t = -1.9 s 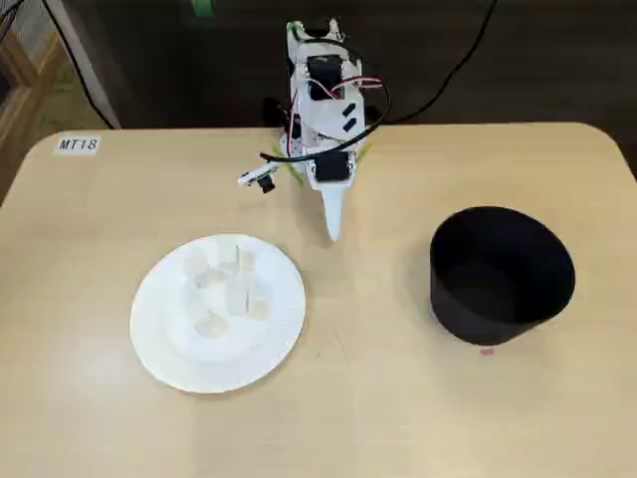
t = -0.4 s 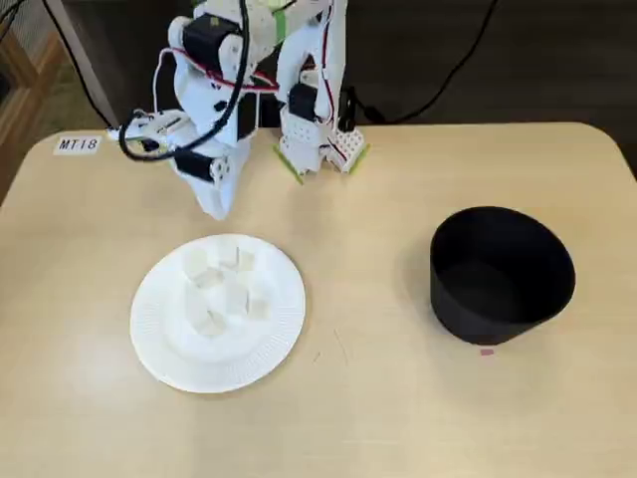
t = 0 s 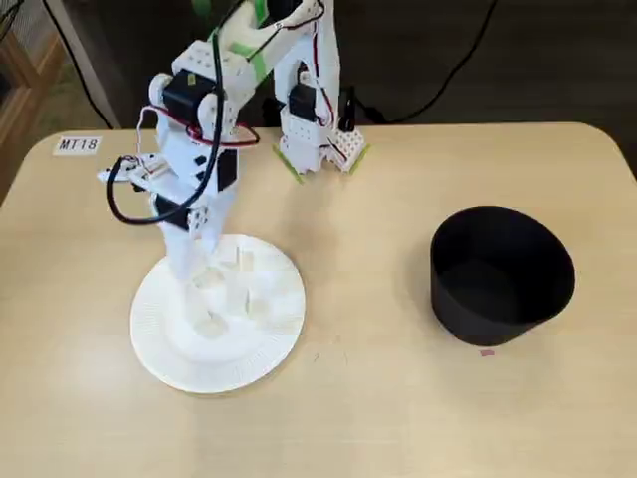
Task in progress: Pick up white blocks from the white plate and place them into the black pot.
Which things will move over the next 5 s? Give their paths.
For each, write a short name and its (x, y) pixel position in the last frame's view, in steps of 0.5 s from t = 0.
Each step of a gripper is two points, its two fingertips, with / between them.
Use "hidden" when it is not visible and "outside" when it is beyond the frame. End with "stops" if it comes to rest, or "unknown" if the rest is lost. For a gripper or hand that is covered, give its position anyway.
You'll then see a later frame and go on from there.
white block: (197, 306) (197, 306) (197, 306) (196, 311) (146, 323) (309, 275) (472, 228) (502, 244) (498, 275) (495, 301) (495, 301)
white robot gripper: (183, 281)/(210, 253) (165, 311)/(211, 280) (177, 334)/(215, 301) (183, 342)/(210, 317) (133, 341)/(163, 315) (312, 290)/(315, 271) (490, 239)/(467, 228) (493, 235)/(473, 227) (453, 243)/(442, 236) (405, 252)/(401, 246) (325, 268)/(323, 253)

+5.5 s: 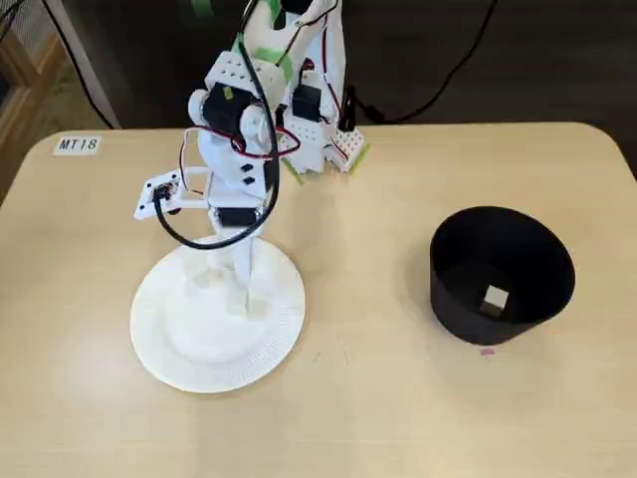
white block: (237, 298) (237, 298) (237, 298) (276, 268) (316, 239) (441, 202) (535, 228) (527, 238) hidden (468, 274) (466, 275)
white robot gripper: (245, 284)/(245, 261) (238, 321)/(242, 284) (232, 340)/(239, 297) (271, 299)/(276, 265) (311, 258)/(314, 234) (447, 207)/(428, 201) (552, 235)/(525, 232) (542, 246)/(517, 240) (529, 264)/(498, 257) (512, 252)/(492, 249) (340, 248)/(336, 244)

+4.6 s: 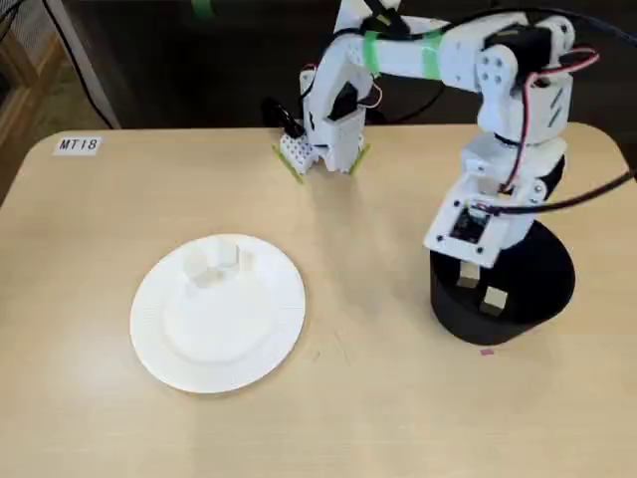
white block: (196, 264) (196, 264) (196, 264) (196, 264) (196, 264) (196, 264) (195, 265) (231, 248) (403, 206) (508, 206) (525, 226)
white robot gripper: (509, 248)/(492, 246) (298, 248)/(298, 243) (188, 198)/(193, 196) (177, 245)/(209, 229) (175, 271)/(212, 255) (178, 277)/(210, 262) (179, 279)/(207, 265) (218, 261)/(241, 247) (411, 215)/(398, 206) (525, 217)/(493, 207) (542, 238)/(510, 227)

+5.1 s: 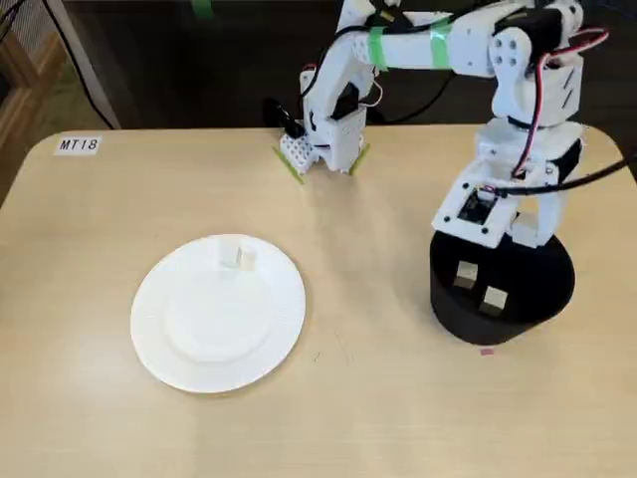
white block: (495, 301) (484, 309) stops
white block: (526, 230) (488, 285) (483, 283) stops
white block: (228, 253) (228, 253) (228, 253) (228, 253) (228, 253) (228, 253) (228, 253) (228, 253) (228, 253) (227, 253) (209, 265)
white robot gripper: (542, 242)/(511, 231) (530, 258)/(495, 244) (349, 265)/(343, 256) (246, 210)/(247, 206) (239, 206)/(241, 202) (224, 244)/(235, 209) (221, 267)/(234, 228) (223, 276)/(234, 242) (225, 274)/(234, 246) (224, 267)/(233, 247) (207, 281)/(219, 257)

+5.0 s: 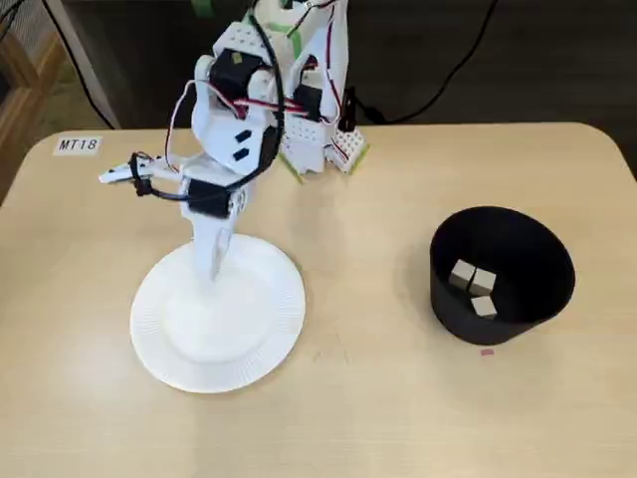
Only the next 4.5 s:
white block: (209, 265) (332, 216) (501, 180) (516, 221) (510, 263) (505, 297) stops
white robot gripper: (207, 281)/(219, 257) (337, 226)/(338, 210) (524, 183)/(491, 175) (535, 222)/(504, 215) (526, 236)/(495, 228) (505, 243)/(476, 236) (435, 224)/(418, 218) (365, 206)/(360, 201) (330, 223)/(330, 219) (326, 240)/(326, 236)

